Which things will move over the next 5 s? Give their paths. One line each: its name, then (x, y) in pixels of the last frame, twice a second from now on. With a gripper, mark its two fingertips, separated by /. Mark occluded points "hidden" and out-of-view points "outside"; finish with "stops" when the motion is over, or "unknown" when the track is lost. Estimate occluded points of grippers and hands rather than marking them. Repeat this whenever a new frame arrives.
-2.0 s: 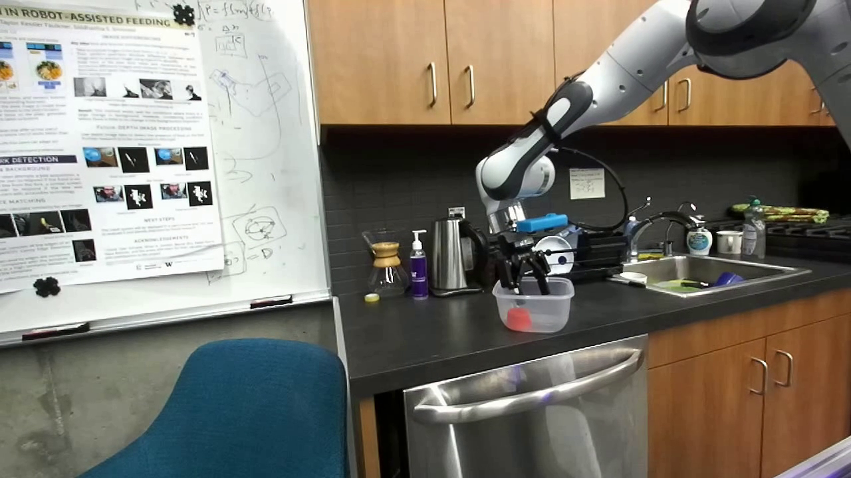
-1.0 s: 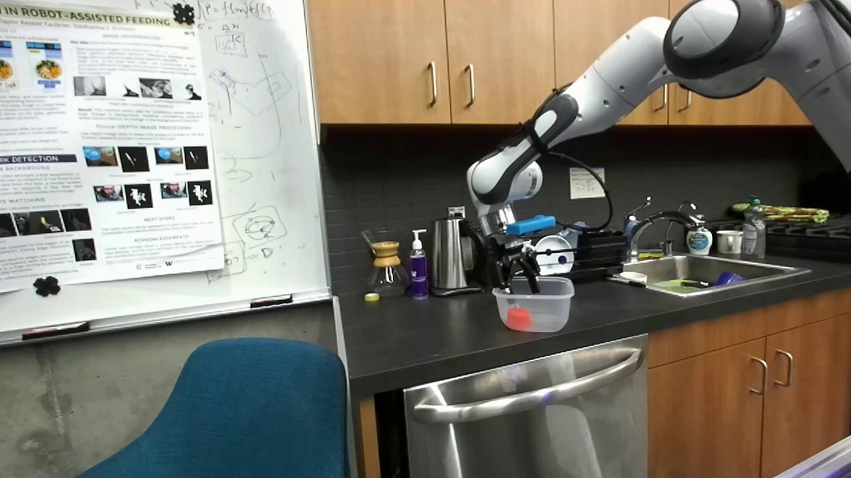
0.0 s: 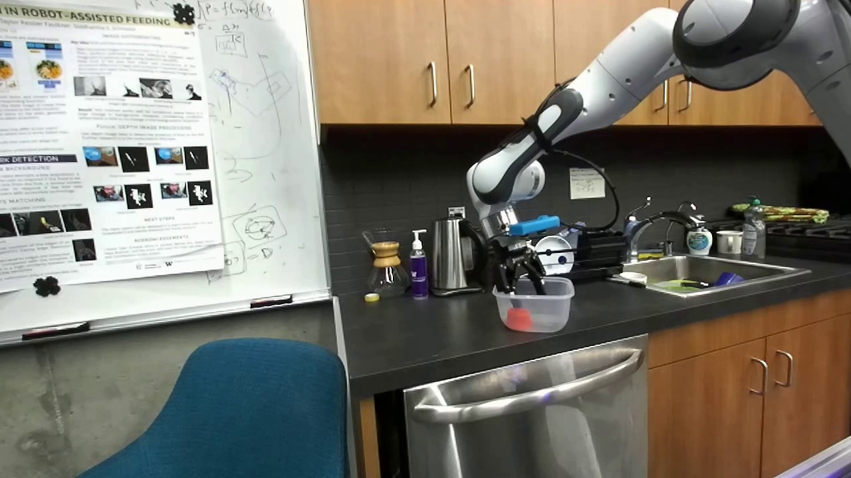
small red cup: (519, 319) (515, 320) (513, 320) (513, 319) (513, 319) (513, 319) (513, 319) (513, 319) (506, 319) (499, 319) (497, 319)
clear plastic container: (533, 304) (528, 305) (528, 305) (528, 305) (528, 305) (528, 305) (528, 305) (527, 305) (520, 306) (512, 307) (511, 307)
gripper: (542, 297)/(520, 307) (546, 310)/(523, 320) (543, 317)/(527, 324) (536, 314)/(535, 315) (541, 304)/(534, 307) (540, 300)/(521, 308) (536, 293)/(514, 302) (535, 301)/(513, 311) (518, 297)/(496, 304) (493, 284)/(469, 286) (500, 282)/(476, 284)

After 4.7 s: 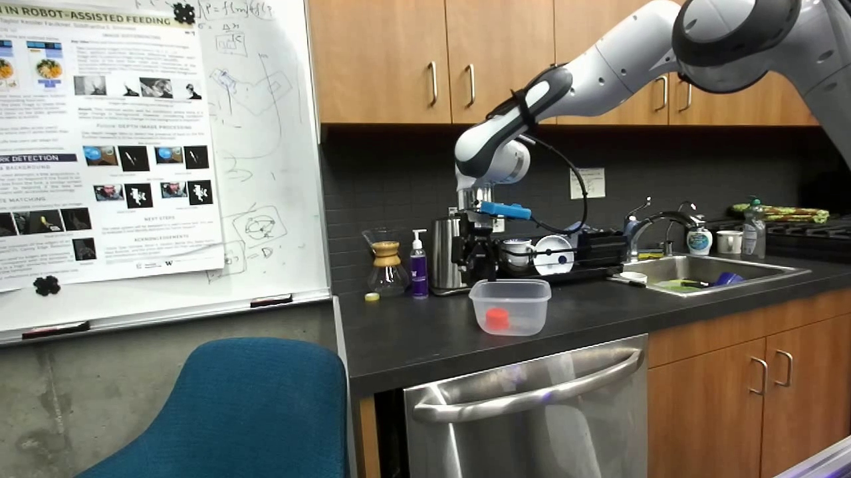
gripper: (491, 282)/(467, 283) (509, 282)/(484, 284) (512, 284)/(488, 287) (516, 295)/(493, 300) (520, 297)/(496, 302) (515, 290)/(494, 299) (512, 288)/(491, 297) (513, 292)/(492, 301) (514, 303)/(493, 312) (508, 303)/(487, 312) (512, 316)/(491, 325)

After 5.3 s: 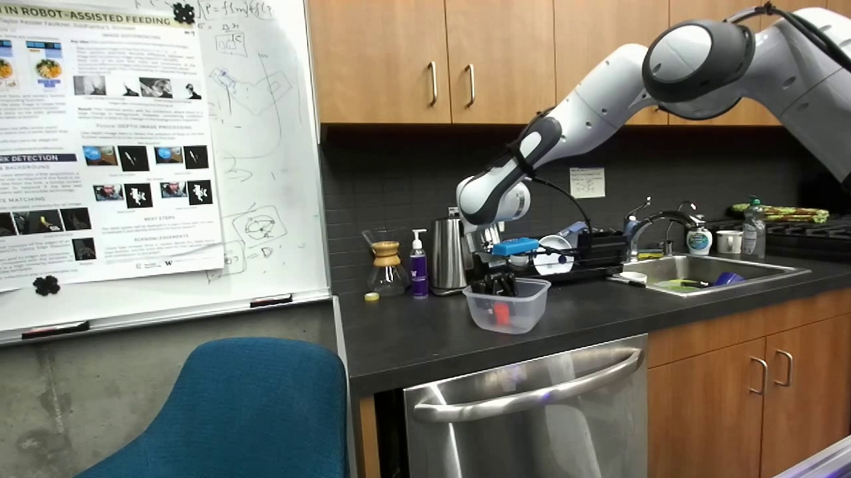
small red cup: (501, 315) (504, 306) (508, 298) (520, 289) (532, 281) (545, 266) (561, 239) (588, 256) (605, 266) stops
clear plastic container: (507, 305) (508, 304) (510, 303) (515, 302) (520, 302) stops
gripper: (511, 316)/(495, 324) (510, 313)/(497, 318) (515, 301)/(503, 306) (529, 290)/(515, 294) (540, 292)/(526, 295) (551, 268)/(537, 271) (566, 245)/(551, 247) (597, 263)/(579, 264) (613, 274)/(594, 272) stops

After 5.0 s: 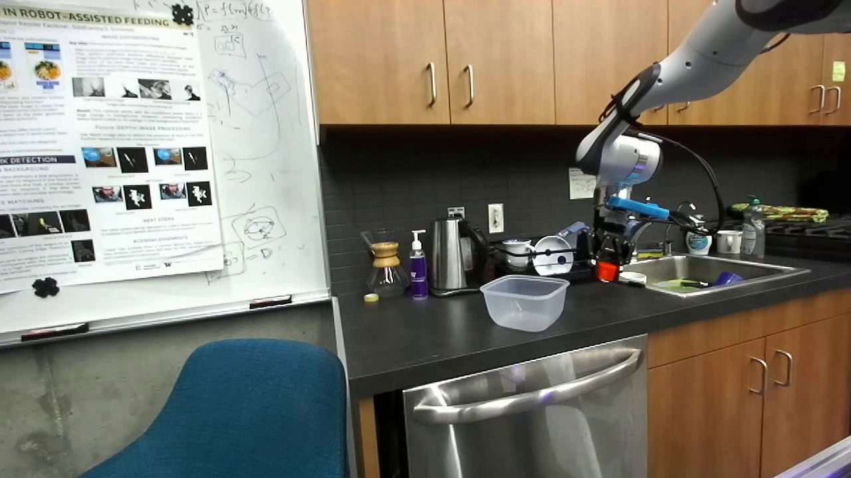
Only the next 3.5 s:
small red cup: (606, 272) (602, 272) (593, 280) (586, 287) (582, 291) stops
gripper: (613, 281)/(595, 277) (610, 277)/(594, 277) (600, 284)/(586, 286) (593, 292)/(579, 294) (592, 290)/(574, 293) stops

